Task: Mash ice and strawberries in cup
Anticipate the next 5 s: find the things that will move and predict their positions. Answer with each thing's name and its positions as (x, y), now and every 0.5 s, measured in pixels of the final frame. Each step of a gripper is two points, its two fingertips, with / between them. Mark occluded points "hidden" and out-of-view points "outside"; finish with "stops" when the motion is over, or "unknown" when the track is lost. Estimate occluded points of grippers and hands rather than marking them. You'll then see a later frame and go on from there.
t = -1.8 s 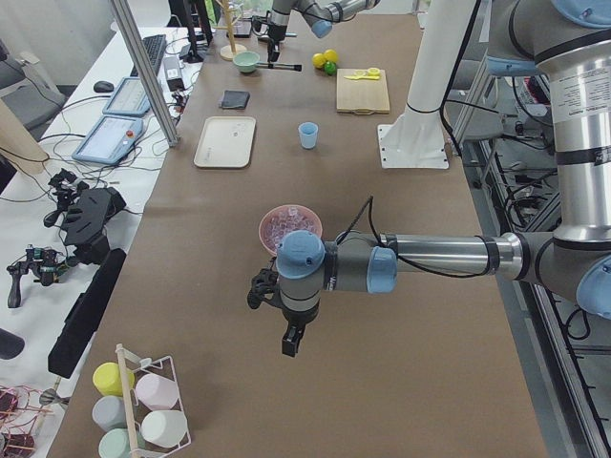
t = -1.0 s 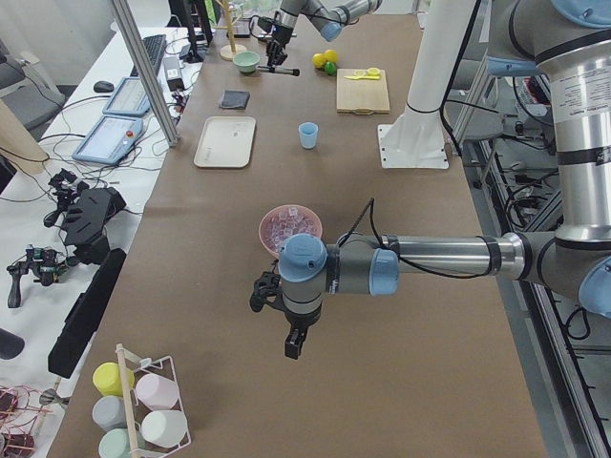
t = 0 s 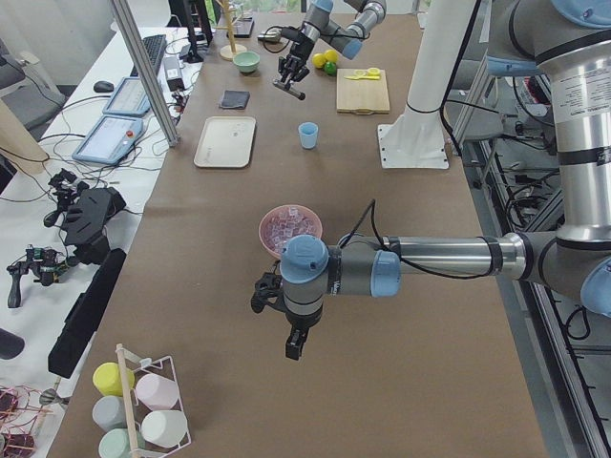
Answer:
metal muddler with black tip: (289, 90) (299, 105) (306, 109) (312, 111) (308, 110) (305, 110) (301, 110) (299, 117) stops
robot's right gripper: (284, 90)/(279, 87) (295, 103)/(289, 100) (307, 106)/(301, 105) (311, 106)/(304, 105) (307, 109)/(301, 108) (302, 107)/(296, 105) (295, 103)/(289, 102) (295, 111)/(289, 109) (296, 116)/(290, 114) (294, 111)/(288, 109) (293, 109)/(287, 108)

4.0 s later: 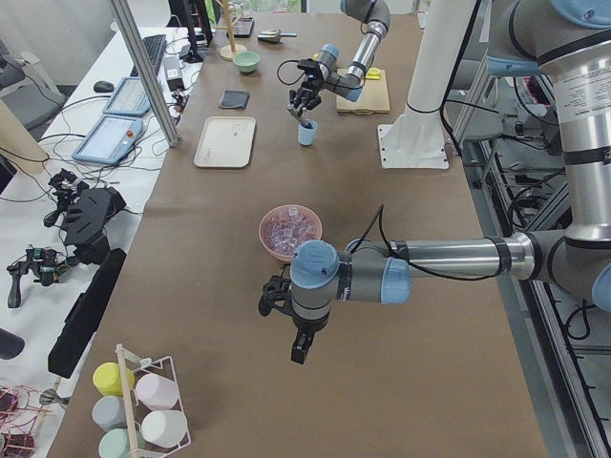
metal muddler with black tip: (300, 118) (299, 118) (298, 118) (297, 117) (295, 116) (294, 110) (295, 93) (296, 77) (291, 69) (285, 62) (281, 58)
robot's right gripper: (296, 116)/(290, 114) (294, 112)/(288, 110) (293, 109)/(287, 107) (292, 114)/(286, 113) (292, 117)/(286, 116) (287, 106)/(281, 105) (288, 85)/(283, 84) (285, 77)/(282, 75) (282, 64)/(281, 62) (274, 57)/(275, 55) (272, 64)/(273, 62)

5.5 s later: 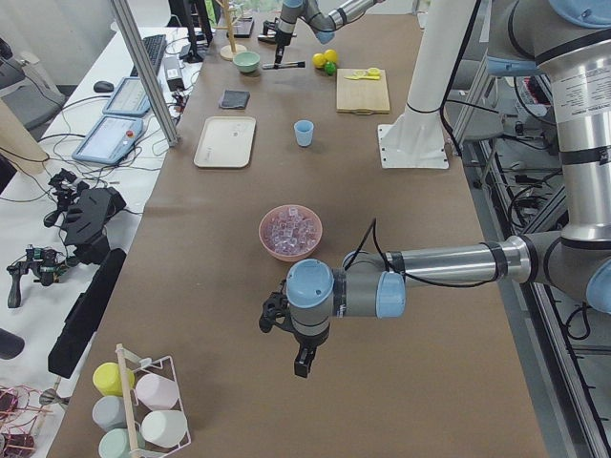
metal muddler with black tip: (284, 66) (289, 71) (294, 76) (298, 80) stops
robot's right gripper: (276, 72)/(276, 69) (282, 77)/(282, 74) (288, 82)/(288, 79) (290, 85)/(290, 82) (290, 86)/(290, 83) (288, 86)/(289, 81) (287, 85)/(288, 76) (277, 60)/(276, 51) (278, 24)/(275, 14) (296, 9)/outside (310, 15)/(309, 7)

